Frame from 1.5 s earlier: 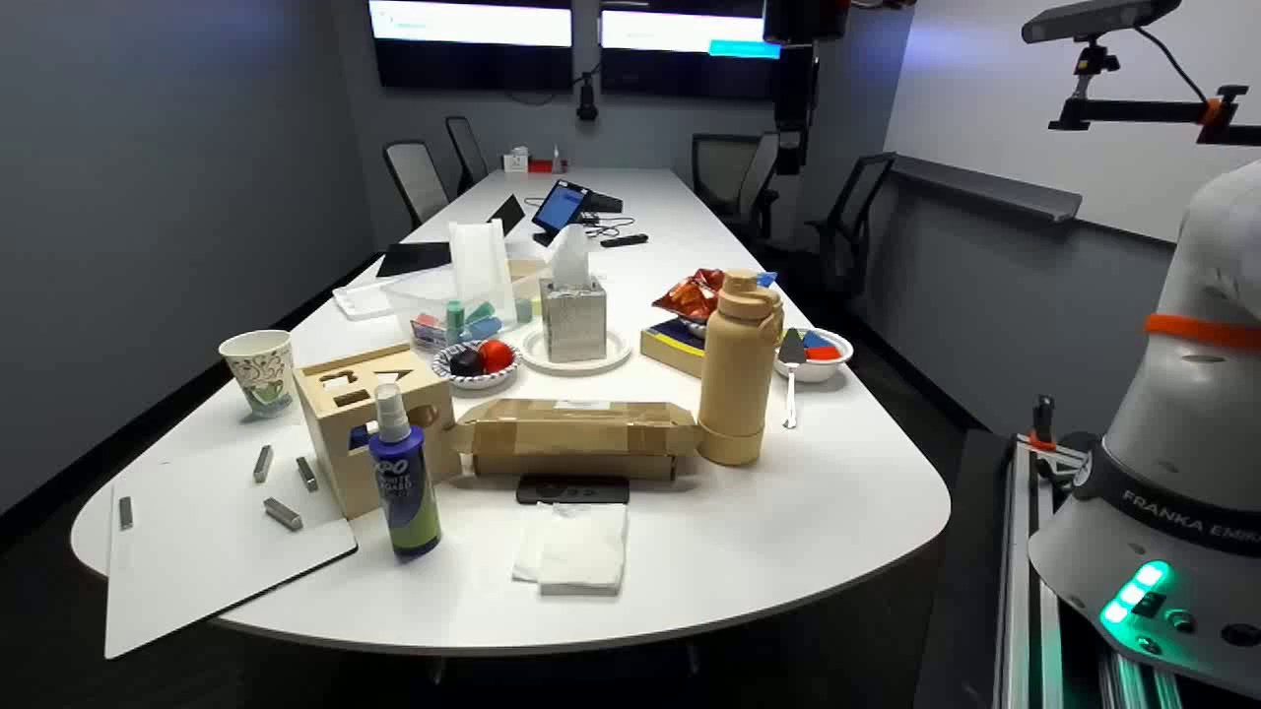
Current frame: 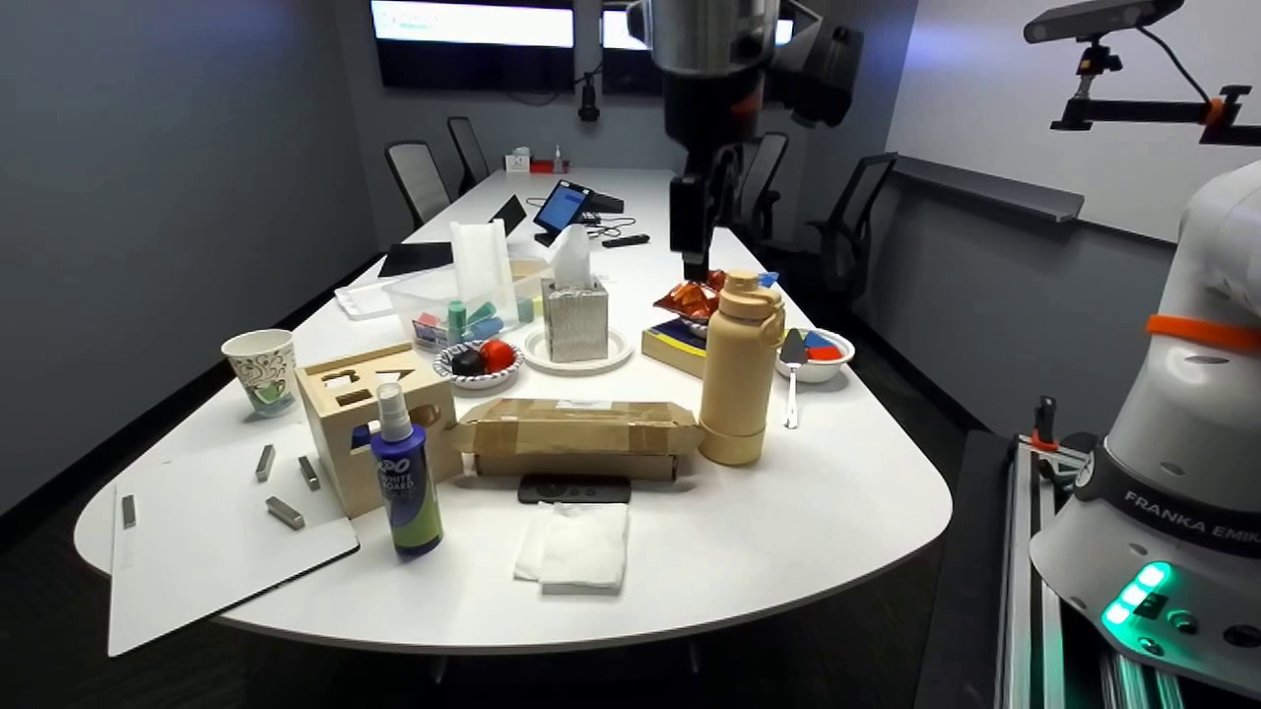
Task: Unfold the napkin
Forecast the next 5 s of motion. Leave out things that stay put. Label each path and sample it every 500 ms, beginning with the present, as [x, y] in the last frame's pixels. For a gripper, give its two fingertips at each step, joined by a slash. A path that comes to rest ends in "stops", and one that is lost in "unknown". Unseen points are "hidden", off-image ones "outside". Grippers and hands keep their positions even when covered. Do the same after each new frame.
gripper: [719, 226]/[697, 277] [686, 343]/[667, 413] [644, 438]/[631, 527] [588, 487]/[575, 582] [583, 494]/[569, 588] [592, 513]/[581, 602] [573, 521]/[560, 610] [571, 538]/[563, 584] [568, 563]/[568, 564] [582, 567]/[582, 568] [588, 569]/[587, 570]

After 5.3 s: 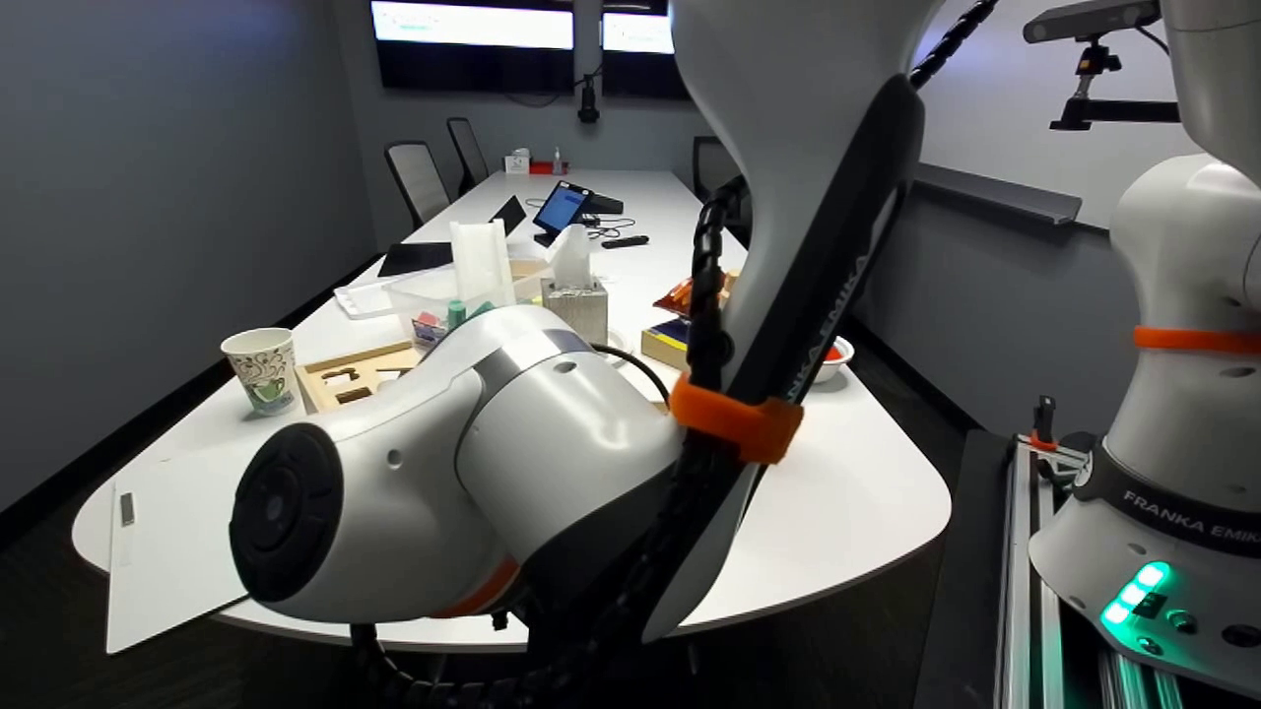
gripper: [595, 555]/[595, 556] [625, 526]/[624, 527] [657, 503]/[656, 504] [681, 510]/[681, 510] [705, 517]/[705, 518] [721, 529]/[721, 529] [745, 526]/[710, 539] [725, 541]/[658, 566] [743, 530]/[667, 556] [729, 530]/[656, 556] [723, 525]/[655, 553]

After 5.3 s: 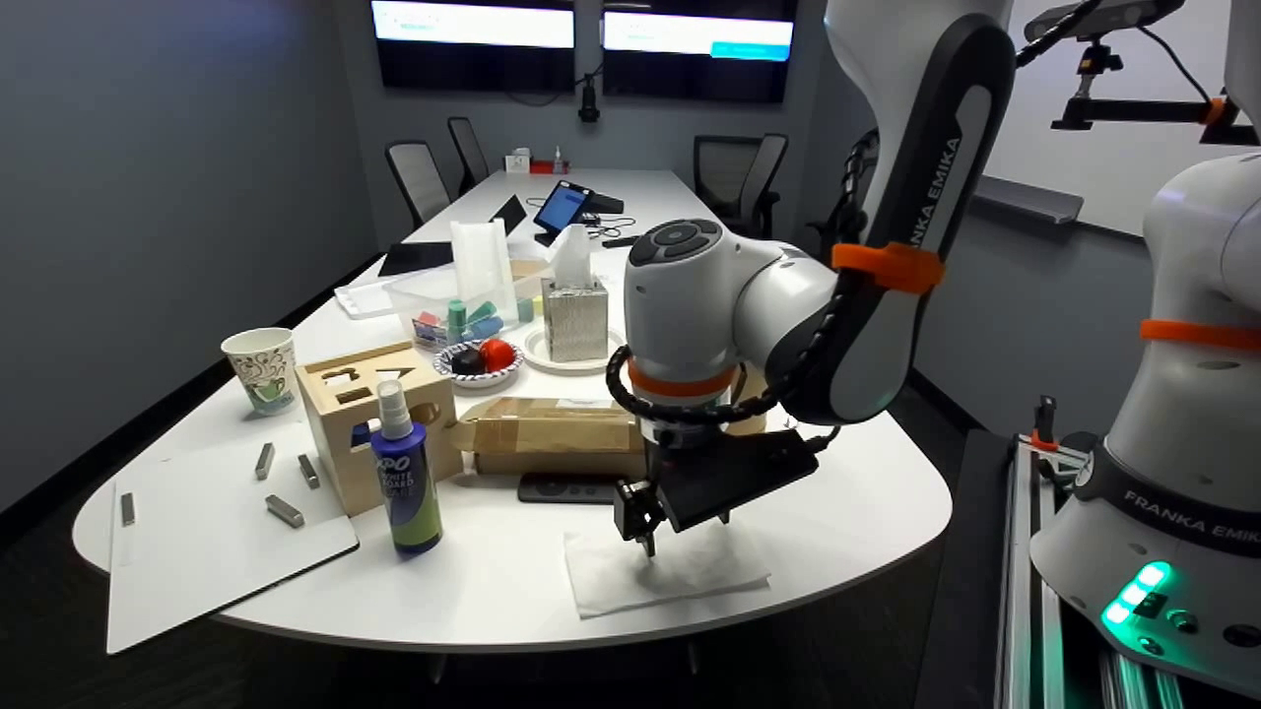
white paper napkin: [662, 567] [662, 567] [668, 565] [634, 563] [601, 560] [569, 558] [565, 570] [597, 564] [602, 556] [591, 577] [621, 579]
gripper: [718, 519]/[651, 550] [700, 525]/[636, 560] [702, 543]/[647, 577] [678, 558]/[660, 569] [643, 552]/[636, 557] [572, 559]/[565, 565] [558, 576]/[551, 582] [605, 564]/[598, 569] [618, 549]/[611, 553] [597, 571]/[591, 576] [627, 573]/[621, 579]

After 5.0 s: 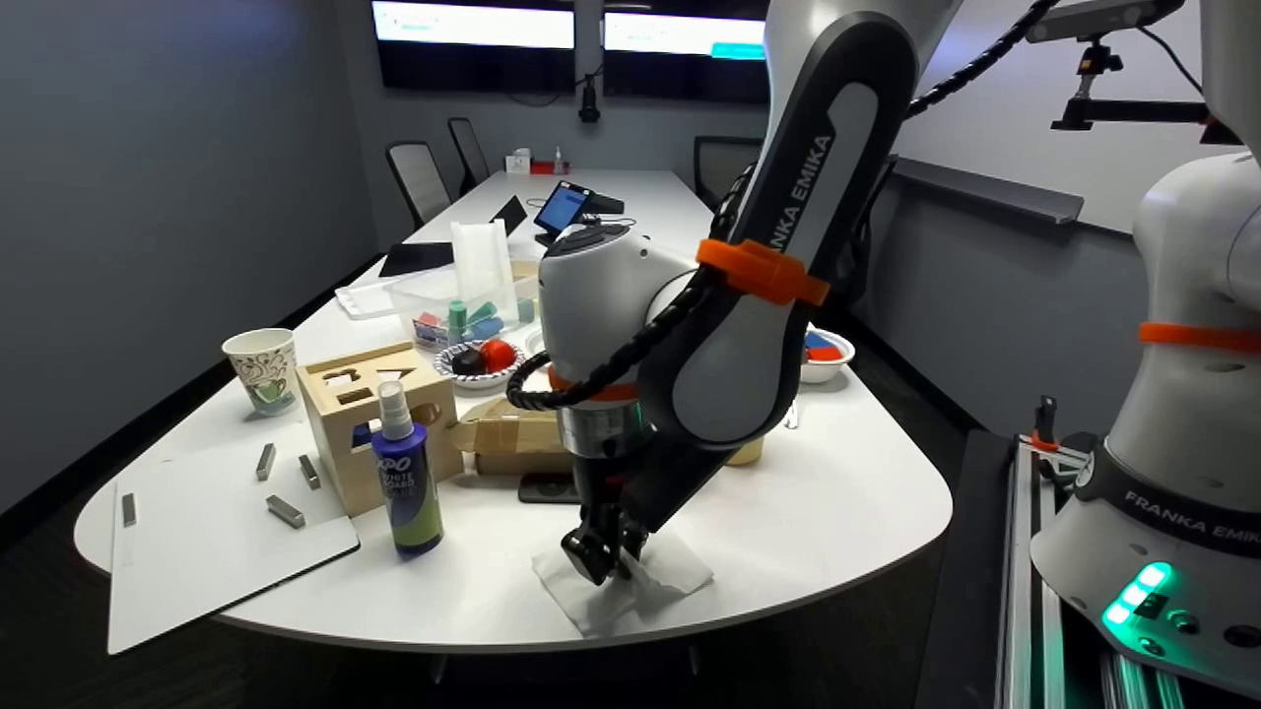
white paper napkin: [621, 579] [658, 553] [656, 524] [658, 544] [723, 547] [747, 528] [739, 515] [736, 533] [748, 540] [683, 542] [618, 544]
gripper: [627, 573]/[621, 579] [666, 552]/[660, 557] [663, 526]/[657, 530] [662, 543]/[657, 548] [728, 547]/[723, 552] [755, 533]/[749, 537] [743, 518]/[737, 521] [734, 544]/[728, 548] [763, 543]/[756, 547] [728, 538]/[722, 542] [646, 535]/[640, 540]

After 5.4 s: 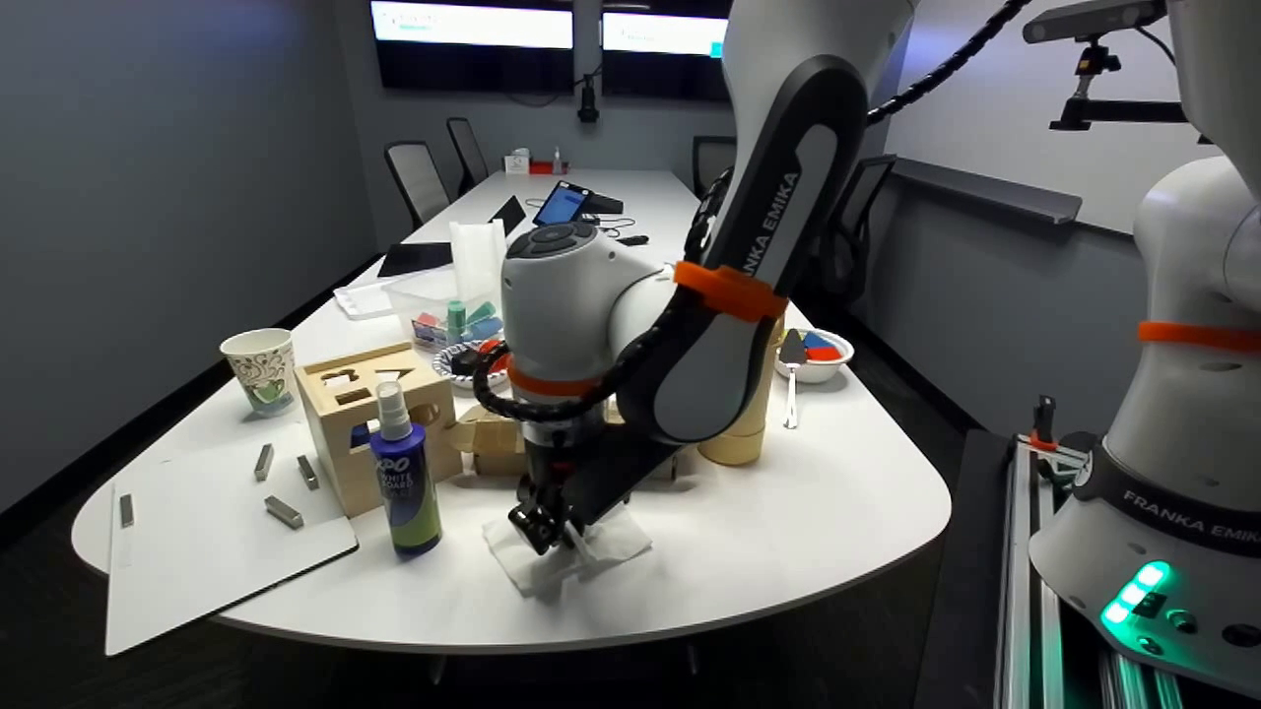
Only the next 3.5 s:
white paper napkin: [565, 546] [526, 561] [550, 556] [606, 547] [642, 547] [655, 547] stops
gripper: [576, 541]/[570, 547] [533, 557]/[527, 563] [553, 552]/[547, 558] [615, 544]/[609, 549] [670, 543]/[640, 568] [689, 527]/[637, 570] [686, 501]/[633, 546] [696, 437]/[644, 490]

